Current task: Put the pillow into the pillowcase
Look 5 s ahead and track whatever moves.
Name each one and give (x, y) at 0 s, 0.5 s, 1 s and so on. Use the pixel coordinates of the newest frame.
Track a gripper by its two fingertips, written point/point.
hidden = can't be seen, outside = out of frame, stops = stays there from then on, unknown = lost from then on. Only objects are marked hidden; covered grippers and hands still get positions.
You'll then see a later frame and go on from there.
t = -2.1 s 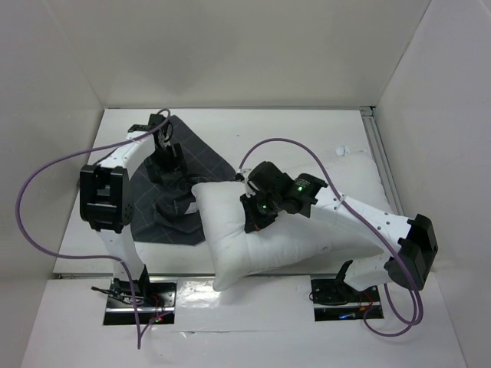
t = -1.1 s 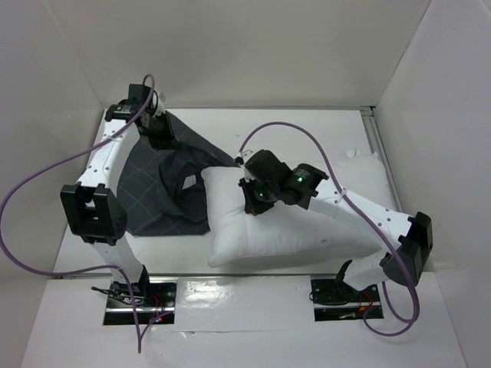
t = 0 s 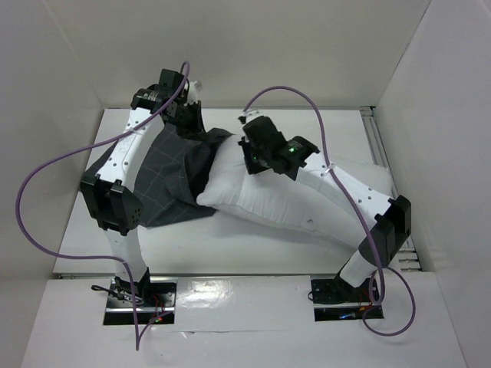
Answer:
white pillow: (298, 195) (304, 190) (305, 188) (305, 187) (305, 185) (301, 170) (307, 180) (308, 188) (305, 190) stops
dark grey checked pillowcase: (157, 174) (158, 164) (158, 162) (158, 161) (159, 162) (164, 171) (165, 174) (161, 178) (157, 181) stops
robot's left gripper: (207, 140)/(207, 140) (191, 169)/(204, 167) (186, 204)/(205, 201) (203, 198)/(203, 198) (201, 182)/(201, 182) (196, 170)/(196, 170) (189, 149)/(189, 149) (196, 170)/(201, 169) (189, 158)/(207, 154) (200, 157)/(219, 154) (210, 147)/(210, 147)
robot's right gripper: (249, 164)/(249, 164) (253, 160)/(253, 160) (252, 158)/(252, 158) (251, 156)/(251, 156) (254, 148)/(254, 148) (254, 121)/(254, 121) (256, 154)/(256, 154) (245, 177)/(245, 177) (245, 187)/(245, 187) stops

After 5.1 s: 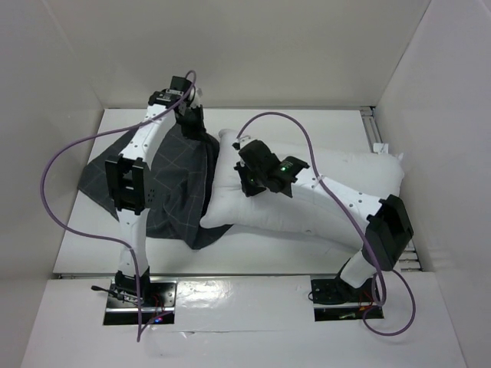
white pillow: (303, 191) (301, 197) (301, 203) (300, 204) (298, 201) (304, 198) (311, 195) (311, 196) (298, 199) stops
robot's left gripper: (207, 141)/(207, 141) (211, 133)/(211, 133) (214, 134)/(214, 134) (211, 140)/(216, 139) (182, 169)/(199, 164) (176, 192)/(197, 184) (193, 205)/(213, 204) (196, 198)/(196, 198) (191, 174)/(191, 174) (188, 182)/(200, 180) (186, 184)/(202, 183)
robot's right gripper: (244, 189)/(244, 189) (245, 202)/(245, 202) (234, 210)/(234, 210) (236, 209)/(236, 209) (218, 194)/(242, 180) (229, 180)/(229, 180) (248, 173)/(248, 173) (245, 172)/(245, 172) (229, 186)/(229, 186) (230, 194)/(230, 194) (230, 195)/(230, 195)

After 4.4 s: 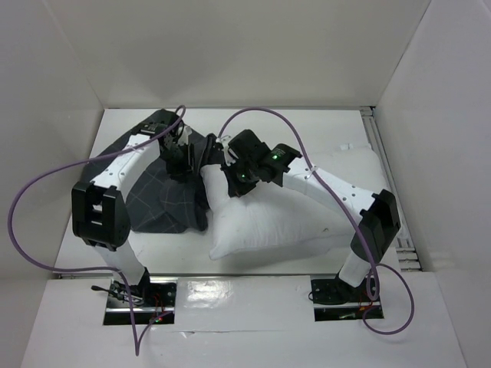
white pillow: (300, 202) (300, 202) (299, 201) (295, 198) (291, 194) (289, 190) (293, 185) (297, 179) (298, 175) (298, 179) (298, 182)
dark grey checked pillowcase: (152, 175) (153, 175) (153, 175) (152, 176) (150, 178) (150, 179) (153, 178) (157, 177) (157, 177) (160, 177) (164, 174)
robot's left gripper: (188, 182)/(198, 180) (186, 184)/(202, 181) (186, 189)/(194, 189) (188, 175)/(188, 175) (195, 162)/(195, 162) (194, 164)/(194, 164) (193, 172)/(193, 172) (197, 172)/(197, 172) (208, 165)/(208, 165) (219, 152)/(219, 152) (226, 160)/(245, 162)
robot's right gripper: (231, 194)/(231, 194) (229, 195)/(229, 195) (229, 193)/(229, 193) (228, 191)/(228, 191) (219, 189)/(219, 189) (225, 153)/(225, 153) (232, 146)/(232, 146) (234, 147)/(234, 147) (230, 157)/(230, 157) (229, 150)/(246, 155) (296, 144)/(320, 154)

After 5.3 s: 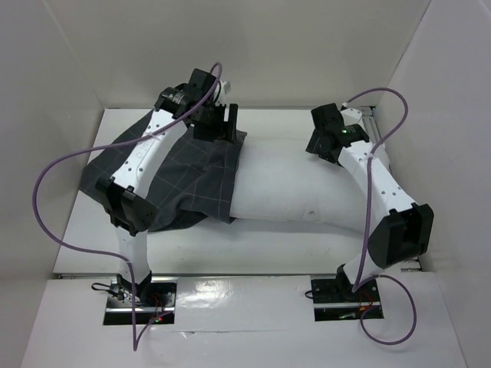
white pillow: (299, 182) (301, 184) (287, 177) (286, 177) (290, 188) (293, 194) (295, 185) (296, 181) (296, 181) (297, 166) (287, 178)
dark grey checked pillowcase: (167, 172) (167, 170) (166, 159) (181, 138) (199, 138) (200, 134) (196, 131) (195, 134) (195, 135) (194, 132) (170, 143)
robot's left gripper: (215, 141)/(237, 142) (227, 145)/(245, 149) (250, 142)/(250, 142) (274, 131)/(274, 131) (238, 126)/(261, 130) (176, 179)/(198, 176) (192, 174)/(212, 172) (199, 146)/(215, 143) (208, 145)/(214, 144) (225, 117)/(225, 117) (229, 167)/(229, 167)
robot's right gripper: (319, 152)/(344, 162) (330, 167)/(354, 178) (324, 168)/(324, 168) (301, 178)/(301, 178) (282, 139)/(311, 146) (236, 179)/(255, 171) (259, 155)/(259, 155) (258, 155)/(258, 155) (259, 154)/(259, 154) (261, 125)/(261, 125) (241, 163)/(241, 163)

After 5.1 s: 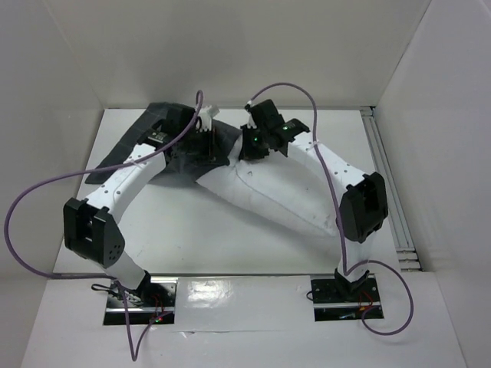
white pillow: (285, 180) (277, 171) (268, 162) (267, 163) (267, 163) (260, 151) (260, 161) (256, 167) stops
dark grey checked pillowcase: (167, 144) (170, 160) (173, 176) (177, 178) (173, 177) (174, 171) (176, 159) (167, 149) (162, 145) stops
robot's left gripper: (229, 162)/(229, 162) (229, 144)/(229, 144) (208, 182)/(225, 181) (200, 136)/(219, 132) (205, 138)/(208, 137) (226, 128)/(226, 128) (261, 122)/(261, 122) (226, 139)/(248, 142) (174, 189)/(198, 189) (182, 193)/(196, 193) (184, 187)/(184, 187)
robot's right gripper: (242, 157)/(242, 157) (250, 127)/(250, 127) (230, 172)/(248, 172) (295, 117)/(320, 125) (303, 144)/(323, 151) (298, 137)/(298, 137) (292, 138)/(292, 138) (285, 155)/(311, 159) (261, 148)/(289, 146) (258, 154)/(286, 151) (261, 155)/(288, 151)

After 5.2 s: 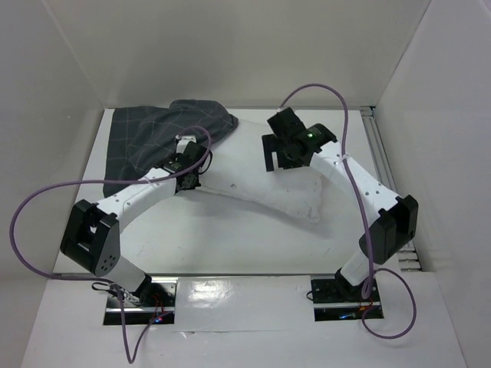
white pillow: (254, 166) (264, 157) (275, 145) (273, 172) (260, 190) (251, 159) (246, 144) stops
dark grey checked pillowcase: (162, 144) (170, 137) (211, 107) (212, 144) (178, 198) (175, 175) (176, 162) (179, 165) (175, 159) (170, 152) (163, 166)
robot's left gripper: (186, 183)/(186, 183) (209, 163)/(209, 163) (263, 118)/(263, 118) (235, 153)/(235, 153) (226, 161)/(226, 161) (221, 116)/(244, 117) (183, 125)/(209, 122) (184, 152)/(209, 149) (198, 152)/(198, 152) (129, 122)/(129, 122) (146, 125)/(167, 116)
robot's right gripper: (274, 167)/(302, 163) (294, 200)/(295, 200) (268, 174)/(268, 174) (300, 176)/(300, 176) (305, 166)/(305, 166) (304, 102)/(325, 112) (274, 128)/(301, 130) (268, 145)/(294, 144) (277, 142)/(302, 144) (284, 143)/(284, 143) (290, 148)/(290, 148)

